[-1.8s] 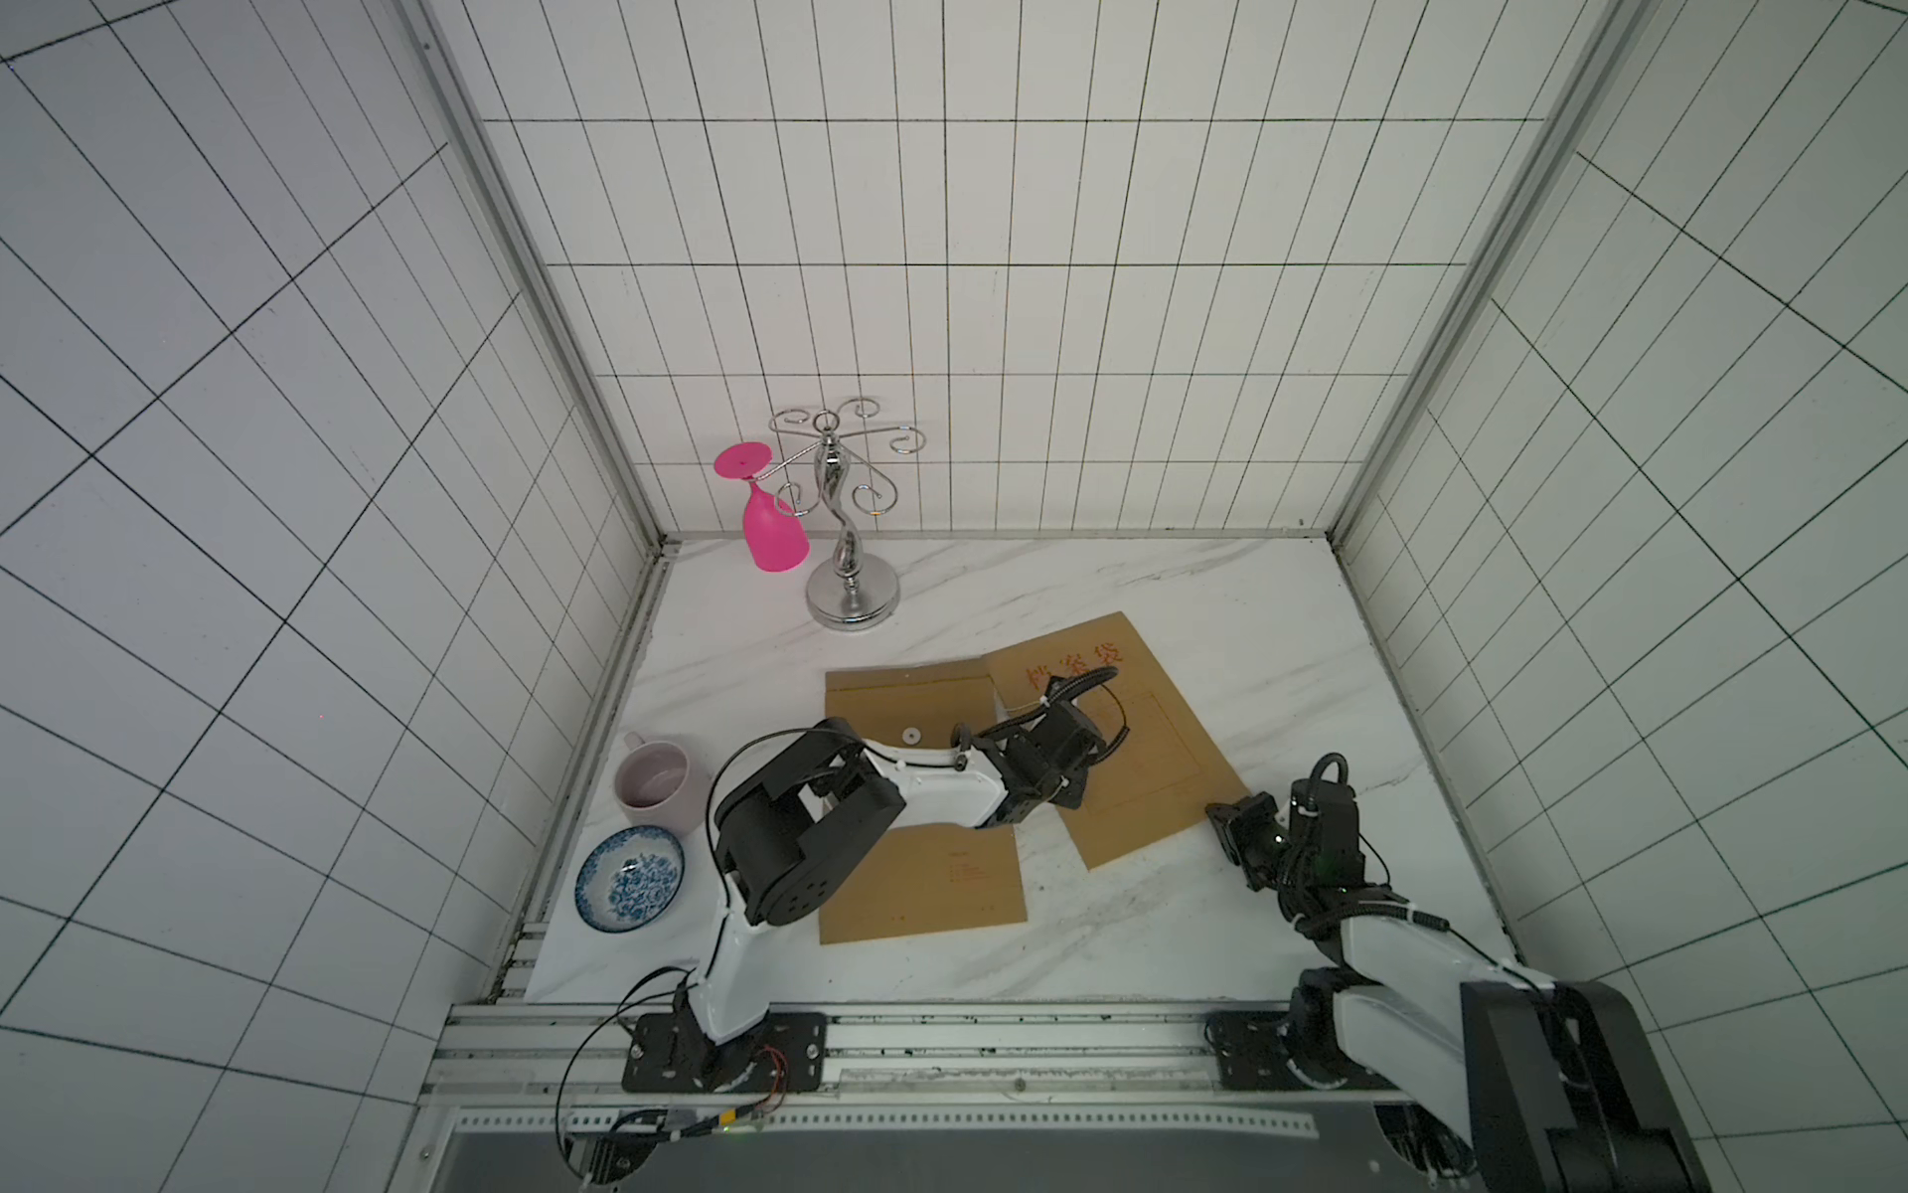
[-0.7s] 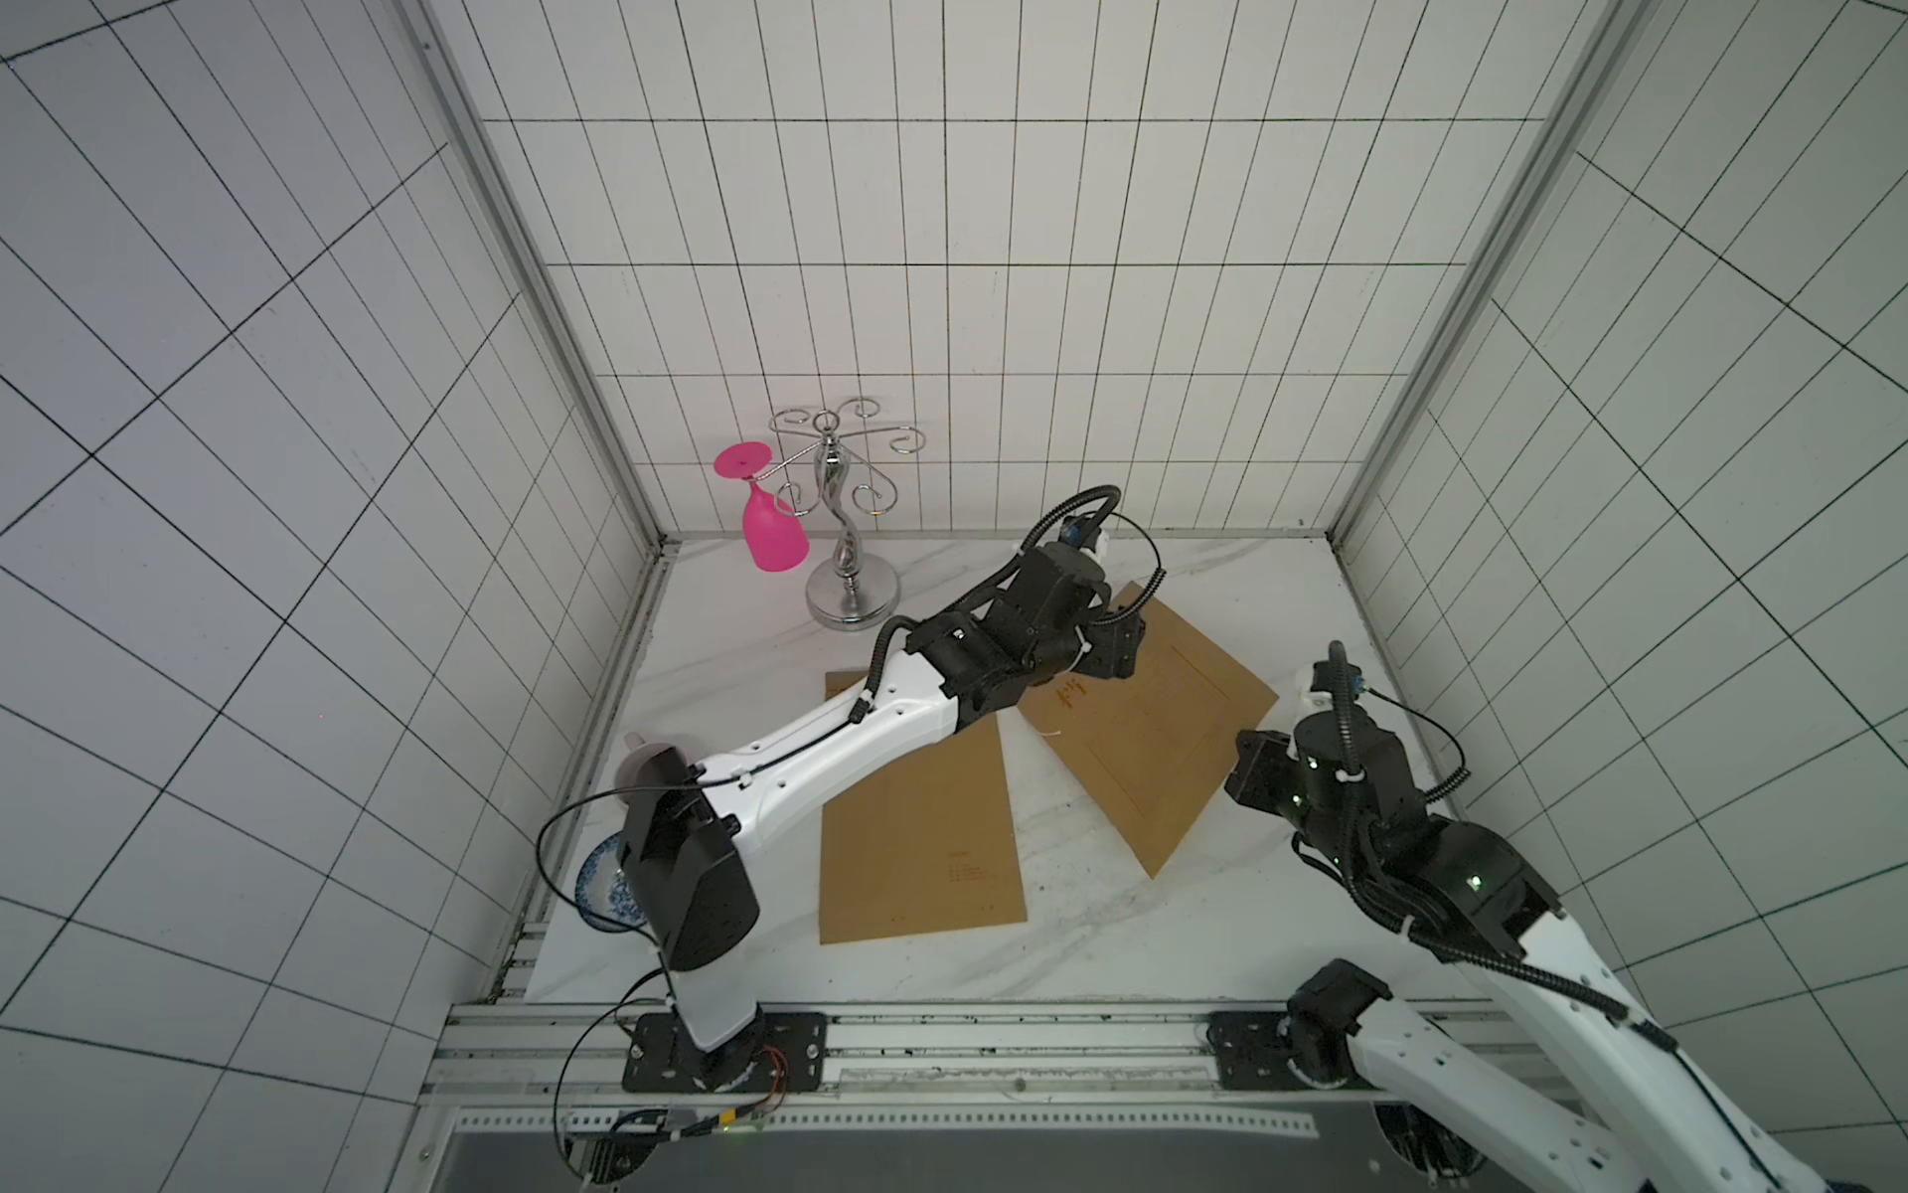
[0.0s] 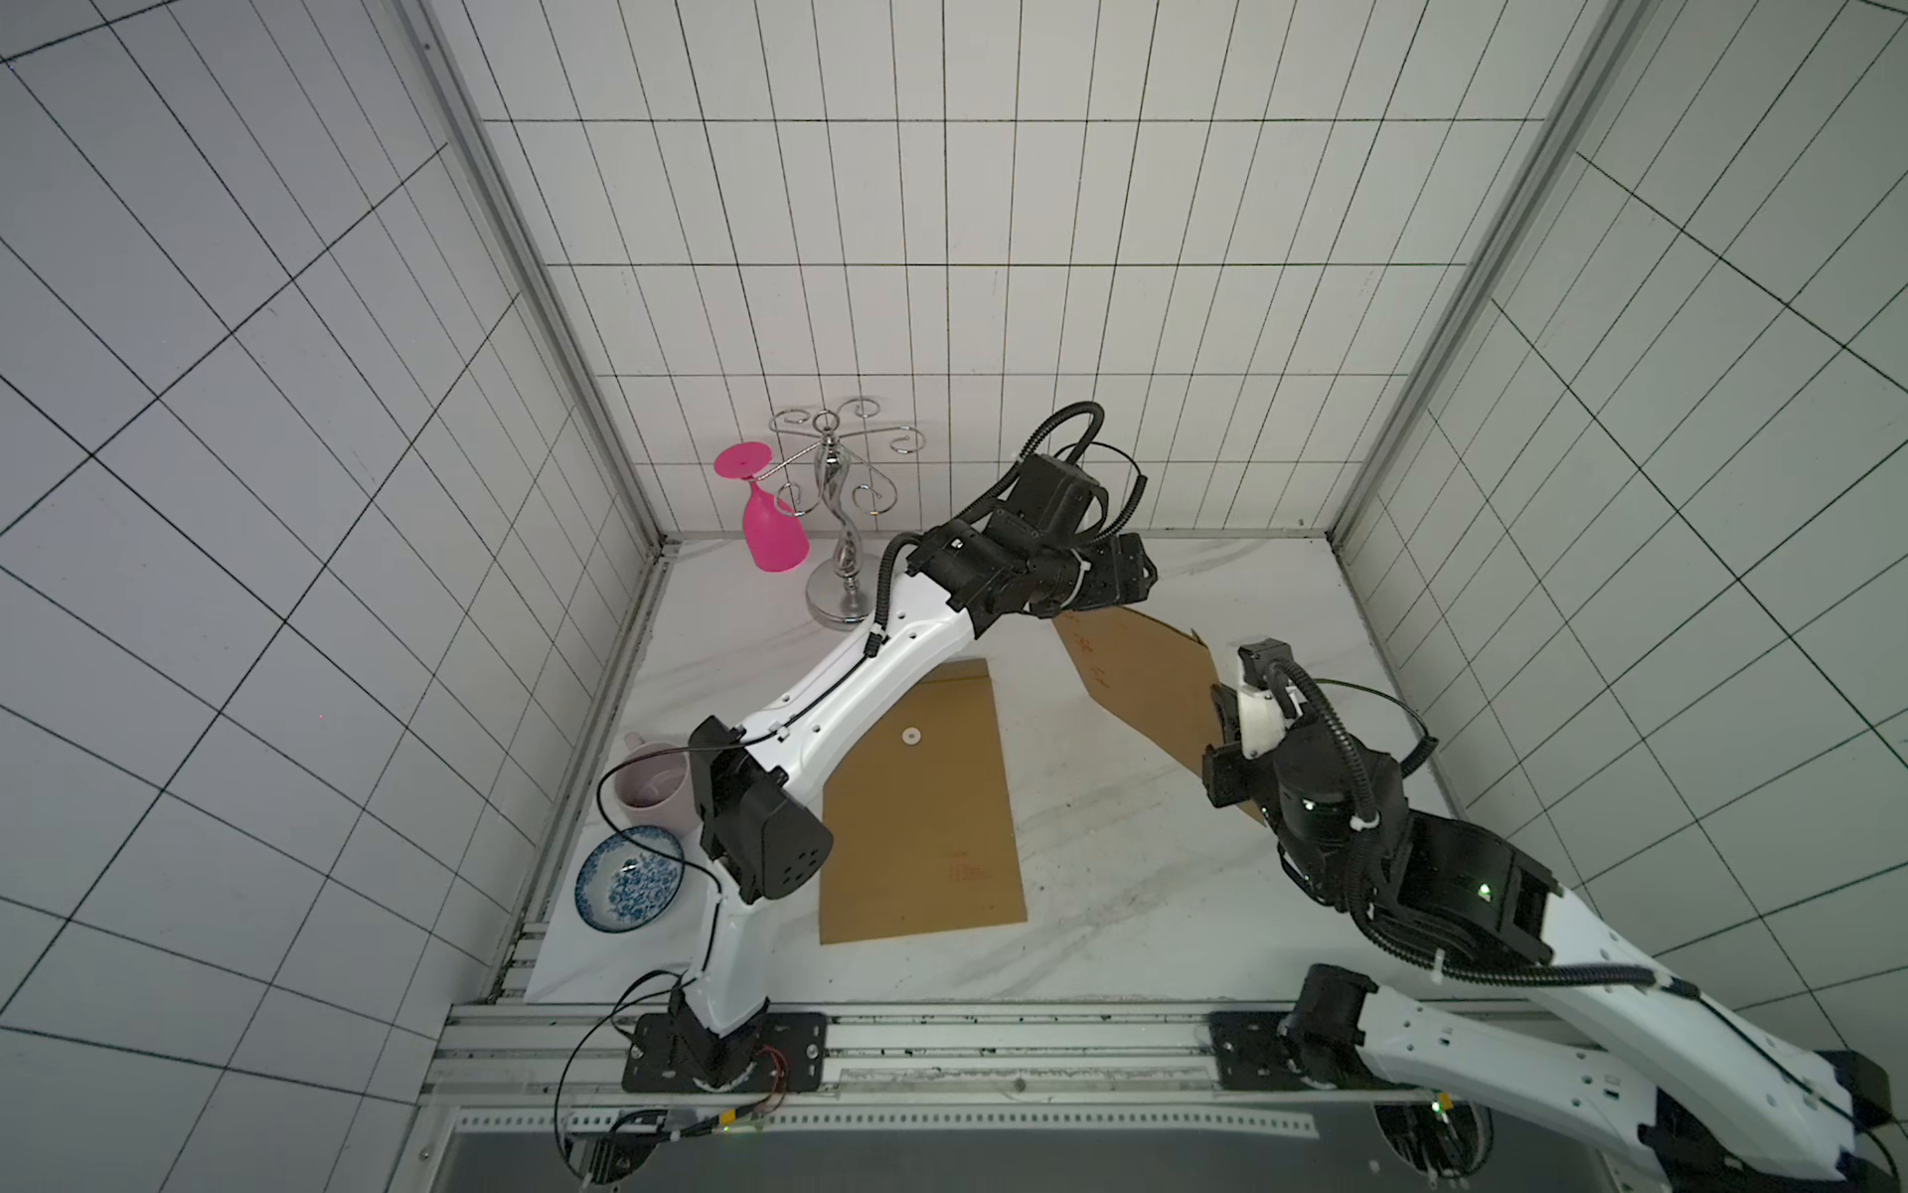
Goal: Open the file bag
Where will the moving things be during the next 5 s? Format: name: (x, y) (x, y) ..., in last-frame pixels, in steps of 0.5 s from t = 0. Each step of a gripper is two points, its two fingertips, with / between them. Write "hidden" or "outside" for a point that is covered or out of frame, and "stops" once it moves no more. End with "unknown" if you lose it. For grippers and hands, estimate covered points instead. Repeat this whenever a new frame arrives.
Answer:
brown string-tie file bag: (1154, 686) (1136, 686) (1109, 693) (1115, 667) (1109, 667) (1085, 675) (1061, 623) (1071, 635) (1076, 648) (1076, 669) (1074, 688)
robot's left gripper: (1091, 590)/(1156, 577) (1020, 624)/(1082, 583) (1057, 632)/(1110, 587) (1085, 611)/(1094, 604) (1094, 619)/(1096, 618) (1058, 656)/(1060, 656) (971, 614)/(971, 615) (958, 627)/(957, 628) (972, 629)/(972, 630) (984, 617)/(991, 629) (997, 633)/(1001, 638)
robot's right gripper: (1210, 692)/(1212, 691) (1196, 687)/(1198, 686) (1175, 708)/(1177, 708) (1151, 729)/(1152, 729) (1171, 744)/(1271, 708) (1185, 694)/(1256, 708) (1176, 630)/(1175, 638) (1186, 615)/(1168, 616) (1176, 626)/(1176, 626) (1178, 649)/(1177, 649) (1173, 667)/(1173, 667)

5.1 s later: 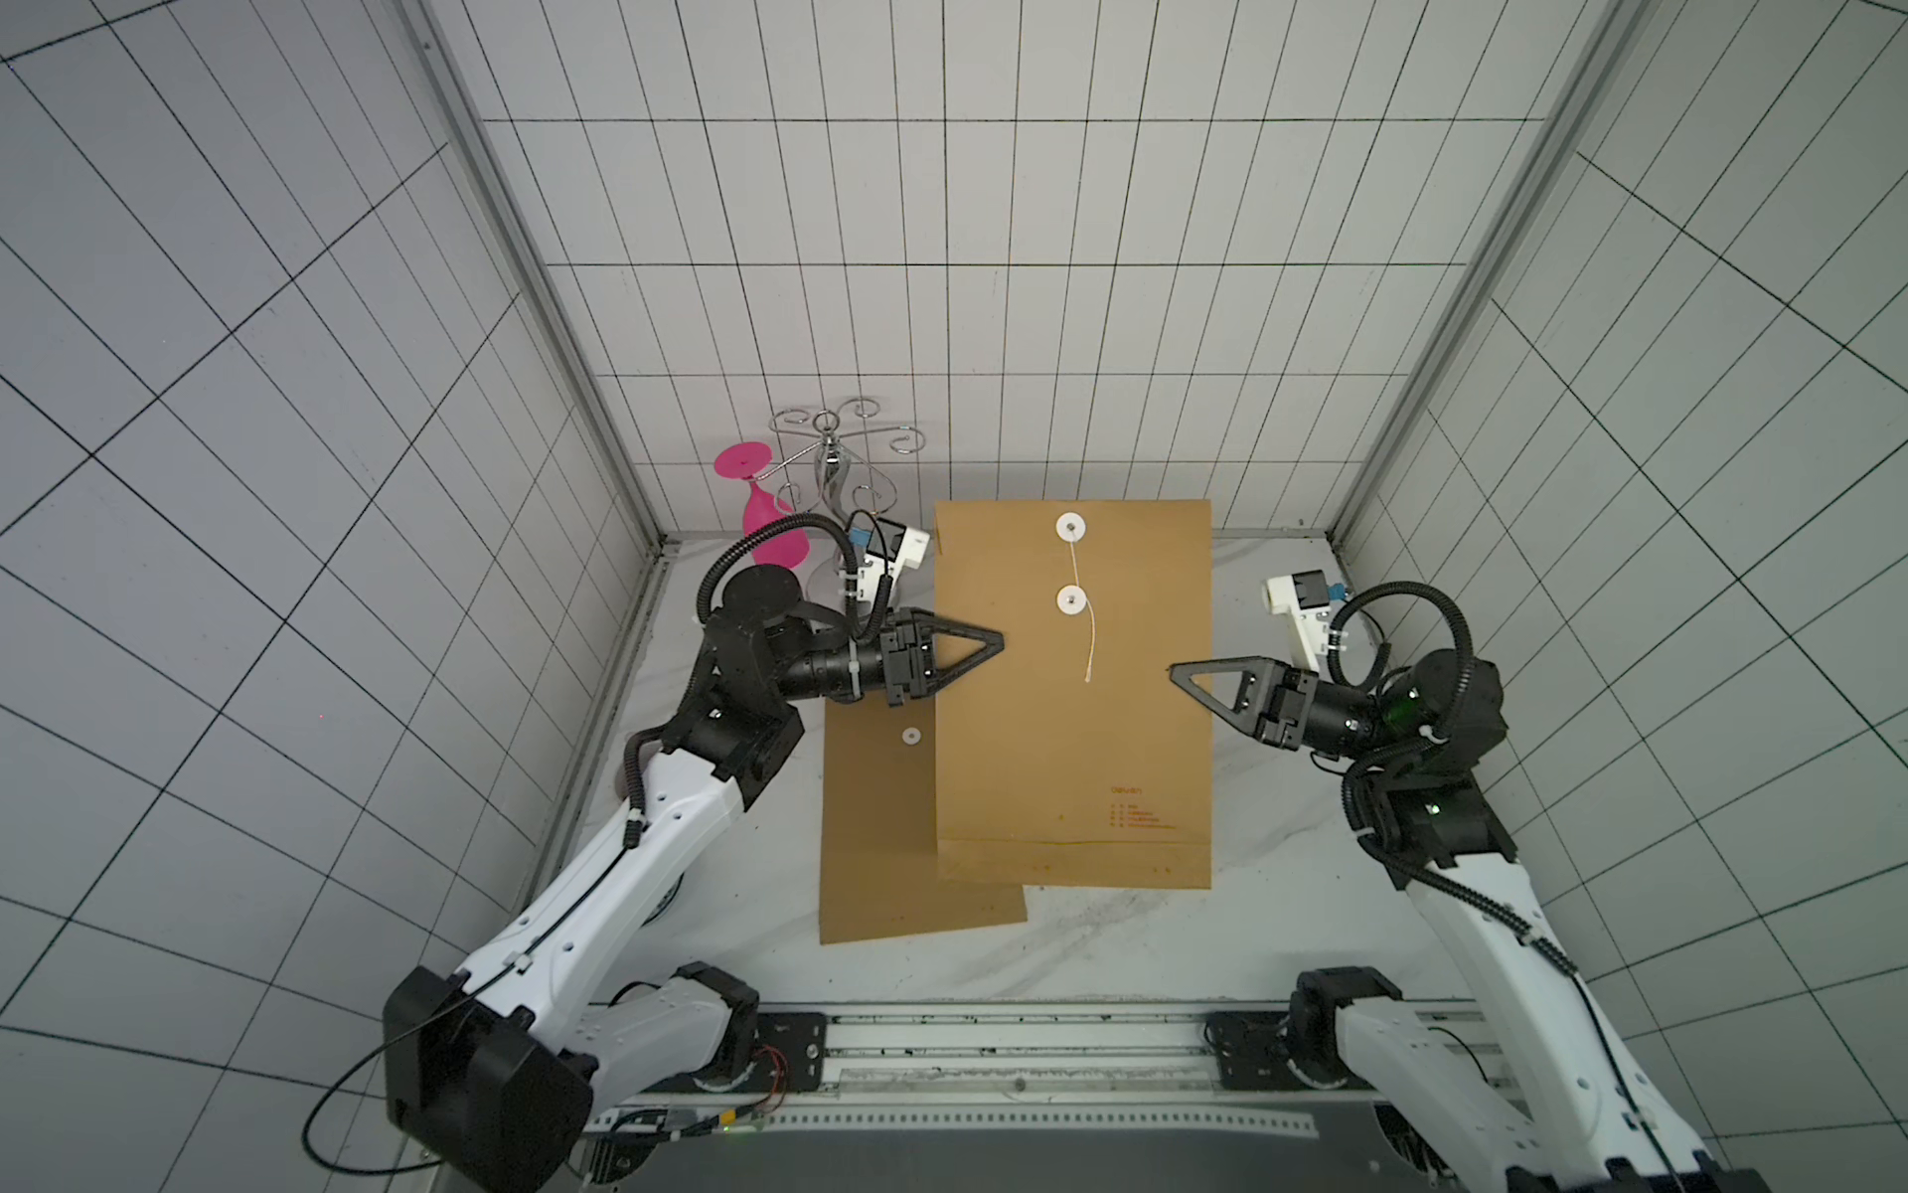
brown string-tie file bag: (1073, 692) (1049, 671) (1020, 613) (1008, 592) (1015, 620) (1014, 636) (1041, 668) (1106, 730) (1098, 720) (1090, 710) (1081, 707)
robot's left gripper: (997, 637)/(1001, 642) (988, 632)/(990, 632) (951, 585)/(953, 586) (975, 575)/(977, 576) (985, 607)/(987, 608) (985, 616)/(987, 617) (995, 637)/(996, 638) (1073, 713)/(1075, 716) (1054, 693)/(1056, 696) stops
robot's right gripper: (1172, 669)/(1172, 669) (1167, 682)/(1172, 686) (1128, 801)/(1146, 802) (1050, 893)/(1088, 893) (994, 900)/(1029, 900) (982, 902)/(1016, 901) (1055, 848)/(1101, 835) (1144, 744)/(1187, 728) (1117, 738)/(1144, 718) (1113, 708)/(1127, 696) (1118, 699)/(1133, 689)

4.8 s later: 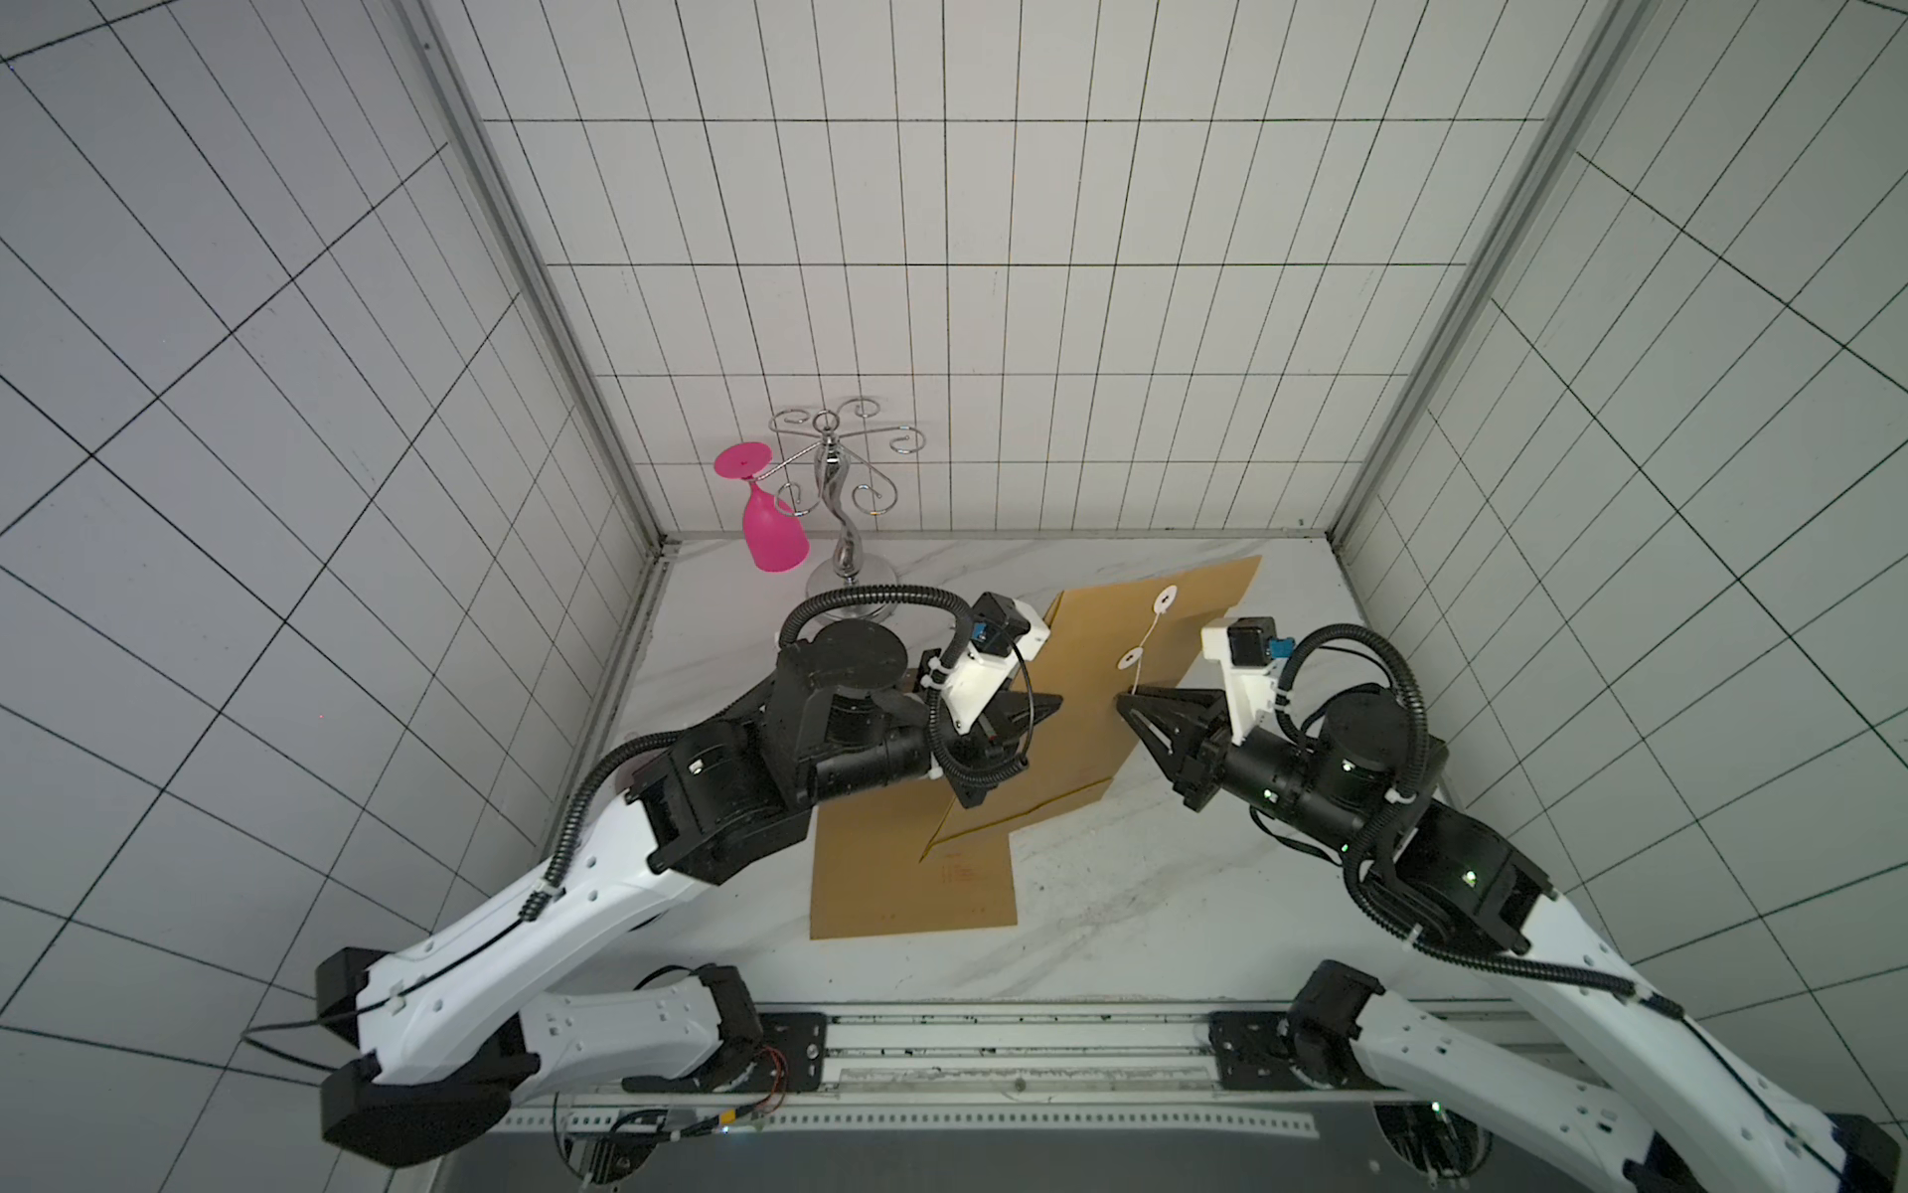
brown string-tie file bag: (1085, 704) (1075, 711) (1076, 730) (1105, 741) (1124, 738) (1107, 749) (1103, 759) (1102, 756) (1101, 766) (1106, 777) (1109, 784)
robot's left gripper: (1055, 700)/(1057, 703) (1055, 710)/(1057, 713) (1051, 719)/(1053, 721) (1093, 730)/(1095, 732) (1097, 707)/(1099, 708) (1070, 720)/(1072, 721) (1080, 729)/(1082, 729) (1078, 727)/(1080, 728) (1073, 733)/(1074, 734) (1068, 745)/(1070, 746) (1070, 749)/(1072, 750)
robot's right gripper: (1118, 700)/(1129, 693) (1114, 692)/(1119, 689) (1149, 697)/(1150, 696) (1140, 694)/(1141, 694) (1137, 765)/(1138, 764) (1206, 684)/(1207, 684) (1121, 658)/(1122, 658) (1114, 778)/(1115, 778) (1172, 765)/(1173, 765) (1210, 651)/(1211, 651) (1103, 652)/(1104, 652)

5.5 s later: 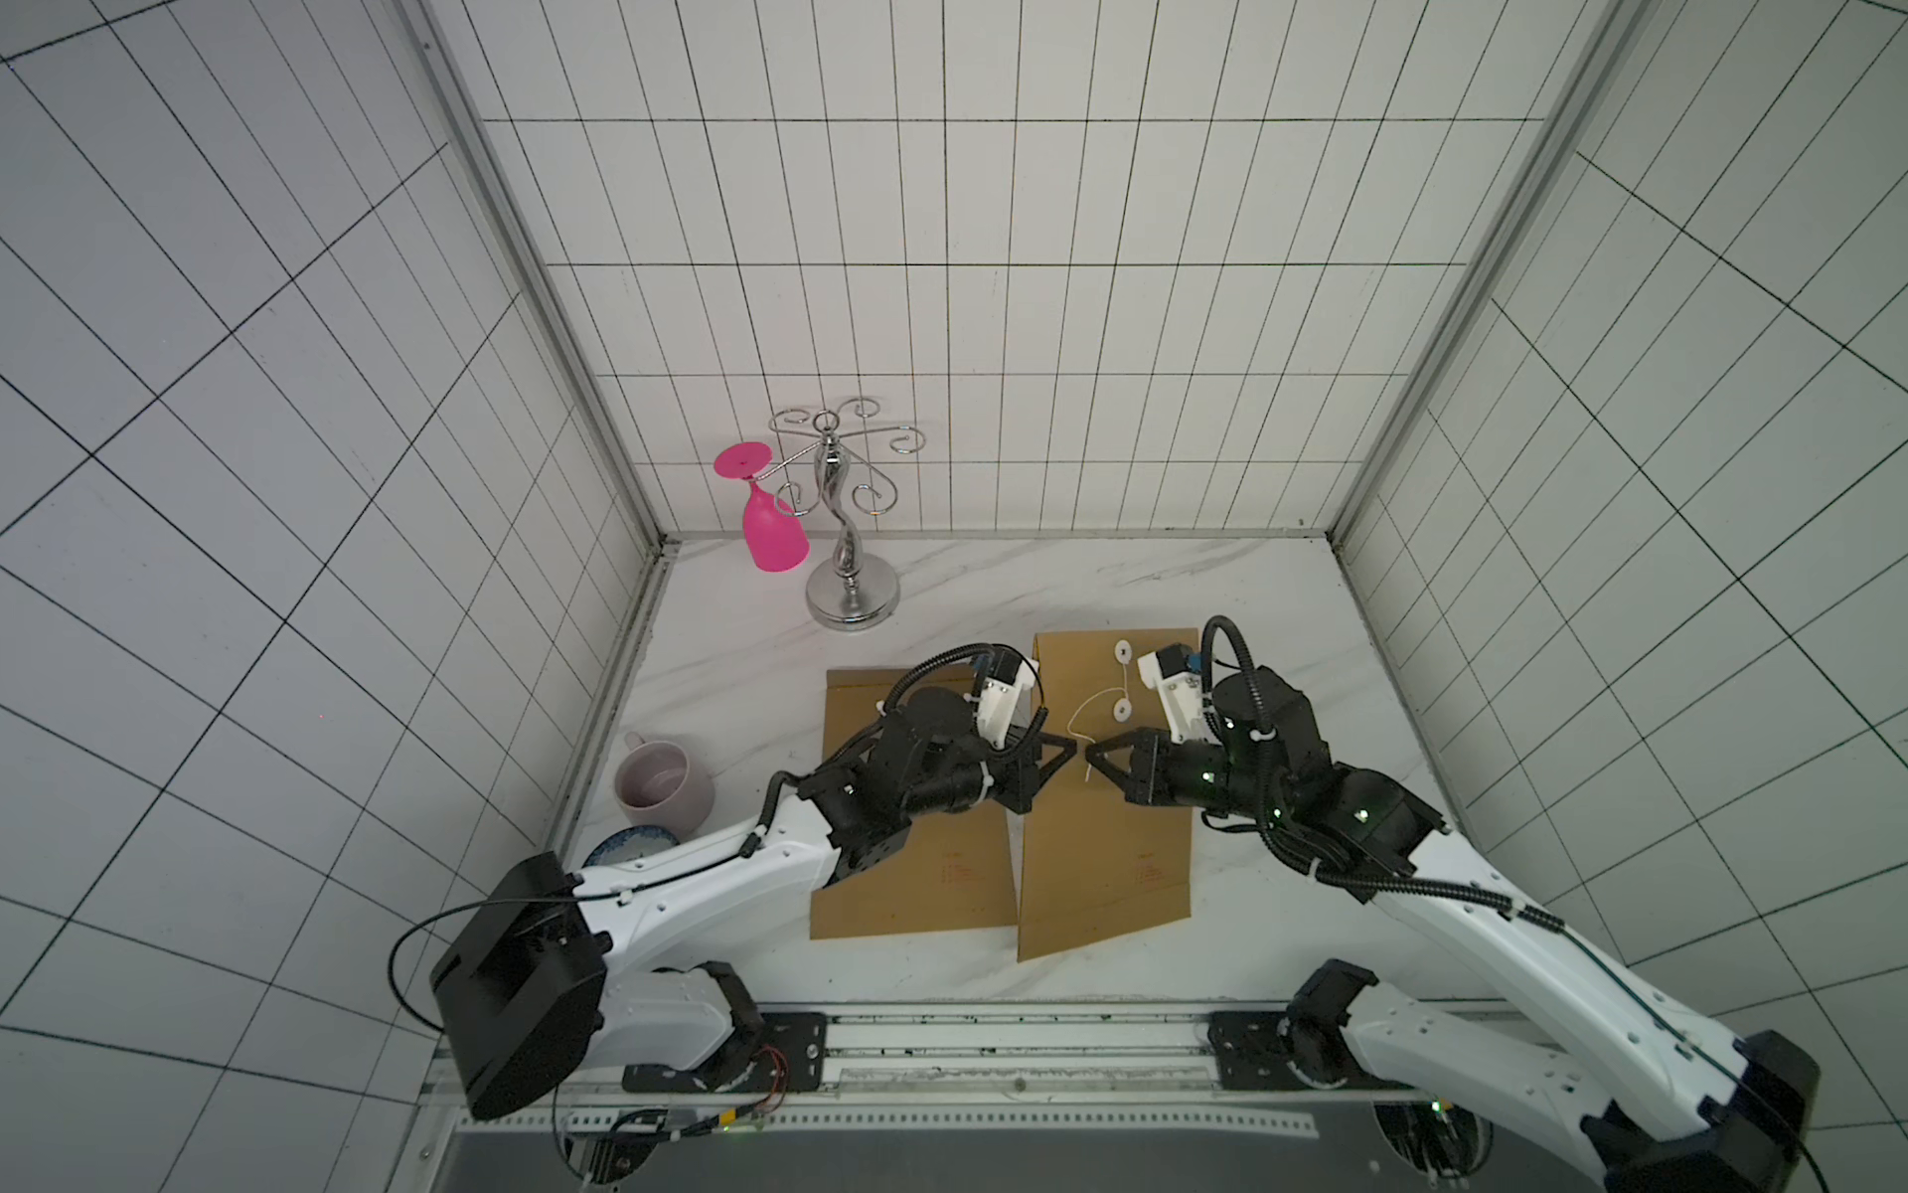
robot's right gripper: (1085, 754)/(1086, 754) (1090, 783)/(1090, 783) (1105, 818)/(1106, 818) (1143, 684)/(1143, 684) (1099, 665)/(1100, 665) (1144, 847)/(1145, 847) (1235, 800)/(1236, 801) (1246, 614)/(1247, 615) (1095, 652)/(1096, 652) (1089, 858)/(1090, 858) (1180, 917)/(1181, 918)

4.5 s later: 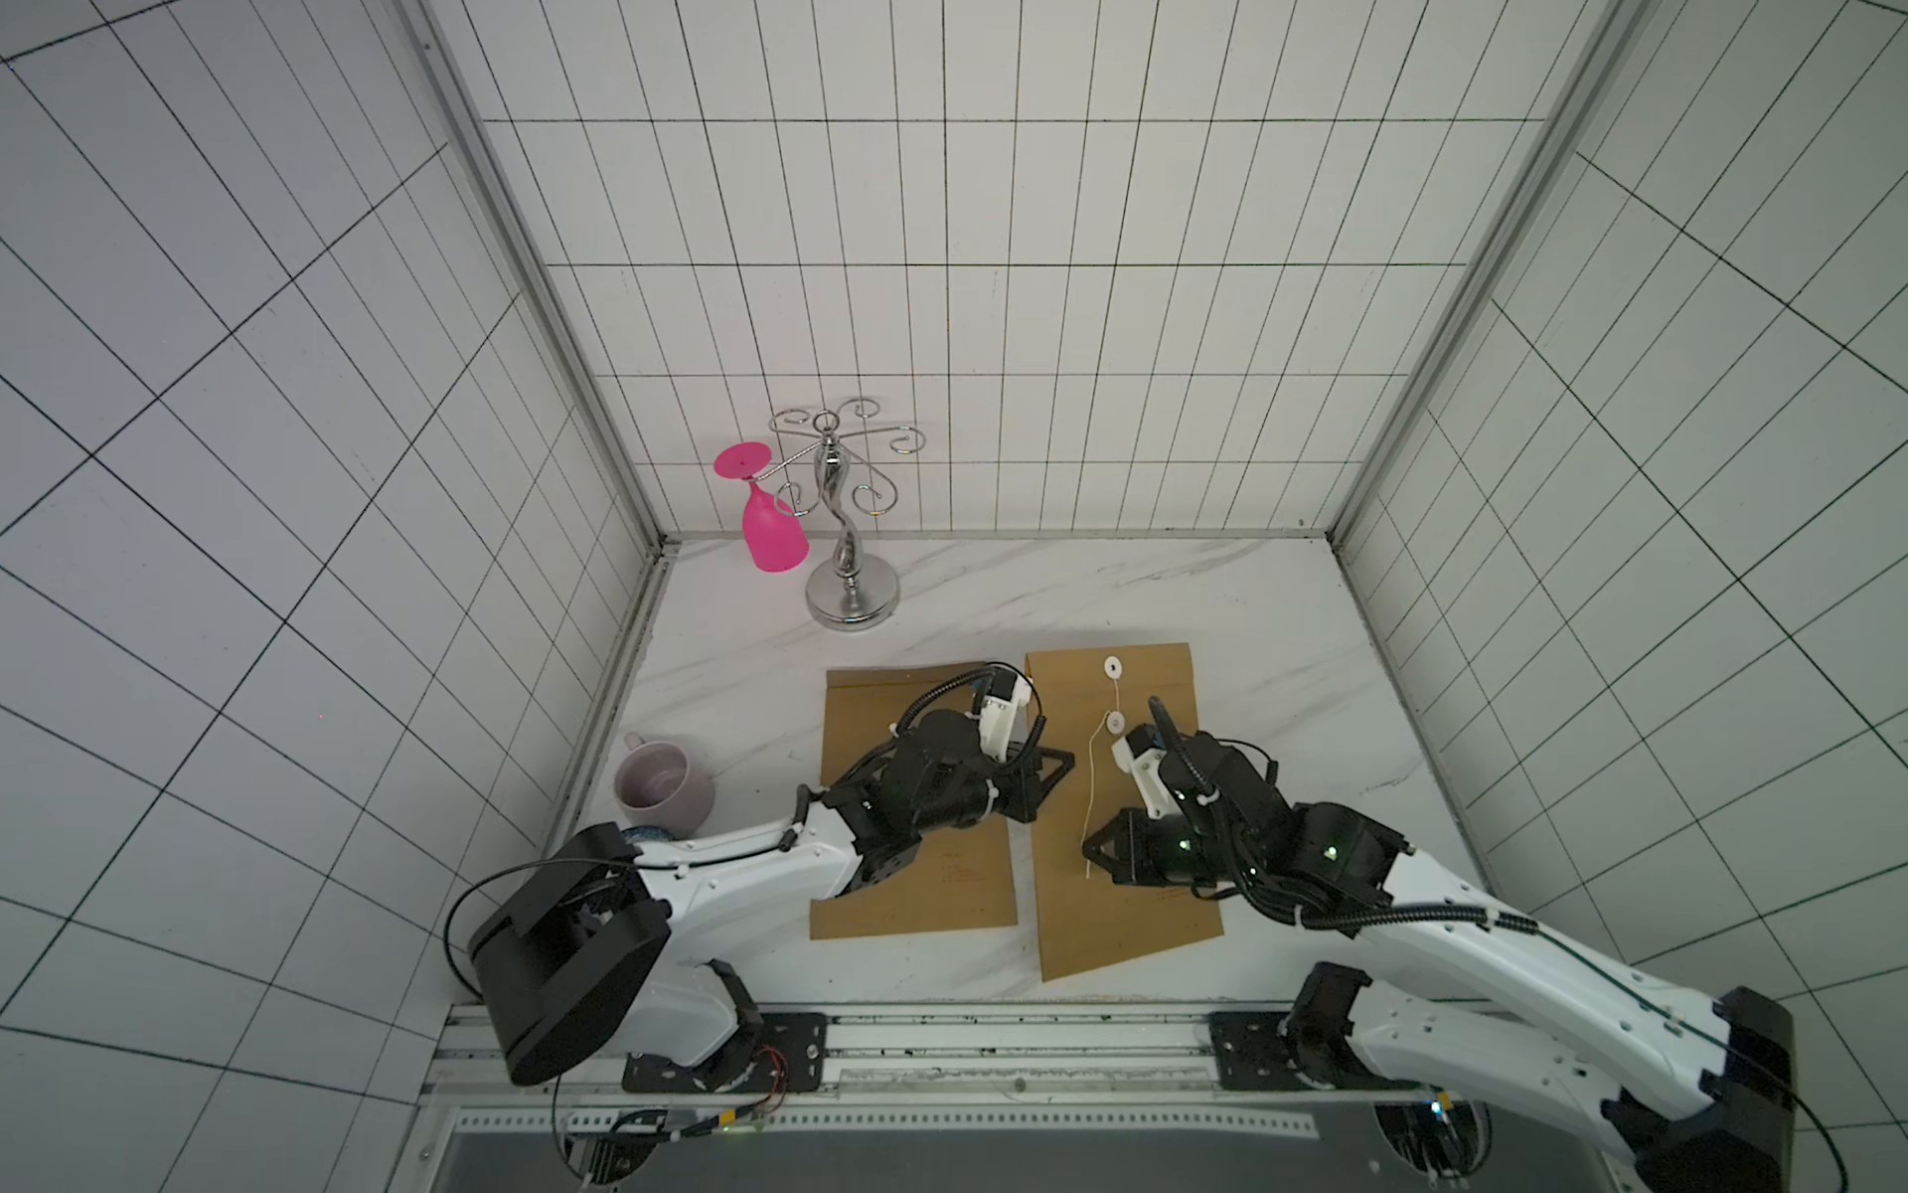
brown string-tie file bag: (1121, 799) (1114, 810) (1107, 821) (1100, 832) (1118, 825) (1135, 819) (1141, 812) (1138, 816) (1137, 818) (1138, 811) (1137, 802)
robot's left gripper: (1069, 759)/(1071, 759) (1061, 751)/(1062, 752) (1049, 778)/(1050, 778) (1049, 787)/(1051, 787) (1059, 793)/(1060, 793) (1078, 773)/(1080, 773) (1073, 767)/(1079, 767) (1006, 744)/(1053, 746) (1071, 805)/(1072, 805) (1061, 820)/(1062, 821) (1061, 820)/(1063, 820)
robot's right gripper: (1084, 850)/(1085, 850) (1171, 921)/(1173, 922) (1268, 736)/(1269, 737) (1270, 603)/(1272, 604) (1234, 524)/(1235, 524) (1210, 541)/(1246, 567) (1243, 610)/(1306, 640) (1173, 785)/(1227, 802) (1157, 775)/(1177, 780) (1136, 709)/(1151, 713) (1127, 681)/(1143, 685)

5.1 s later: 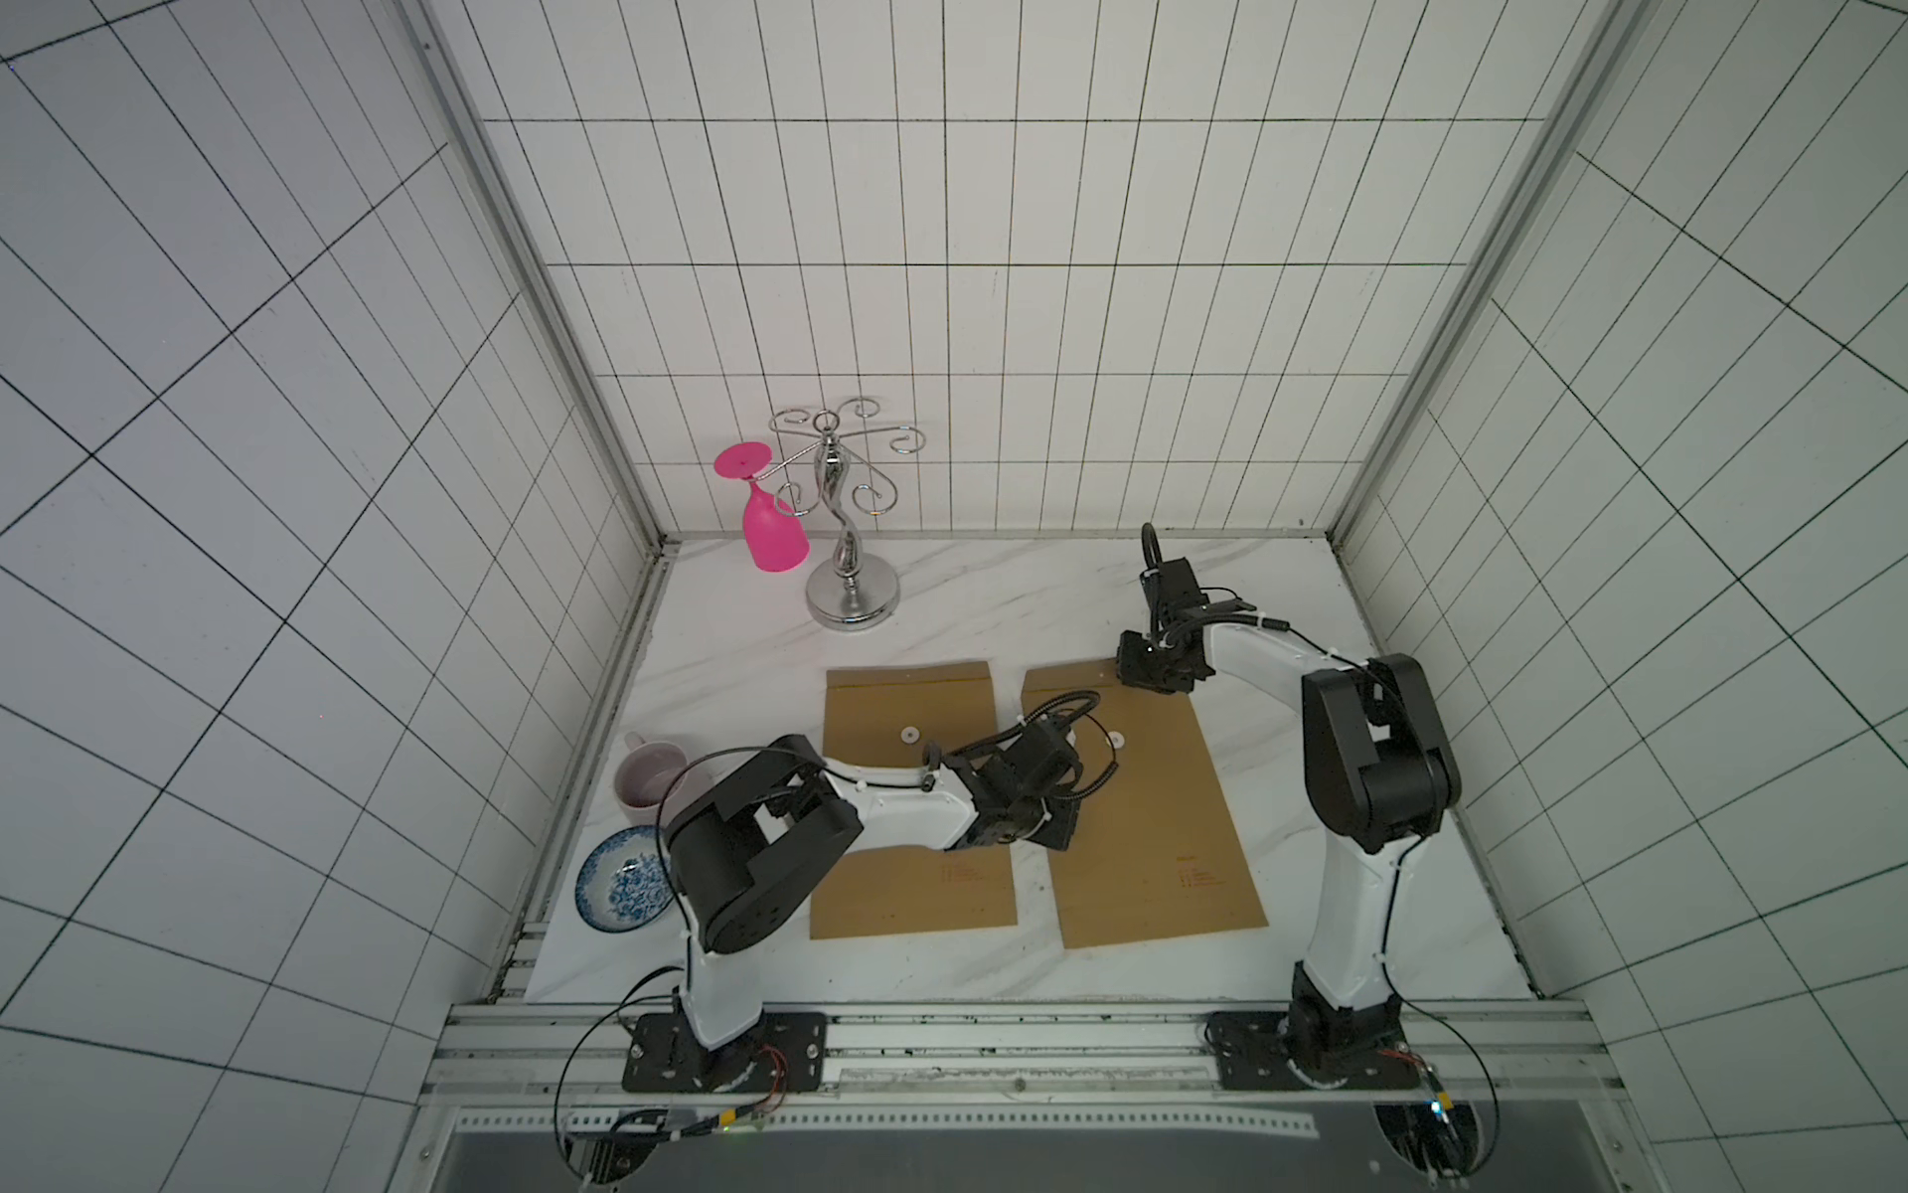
robot's left gripper: (1062, 818)/(1063, 818) (1068, 684)/(1085, 687) (1078, 664)/(1092, 665) (1114, 661)/(1116, 661) (1091, 675)/(1092, 675) (1075, 674)/(1086, 675) (1069, 670)/(1082, 671) (1053, 646)/(1069, 646) stops

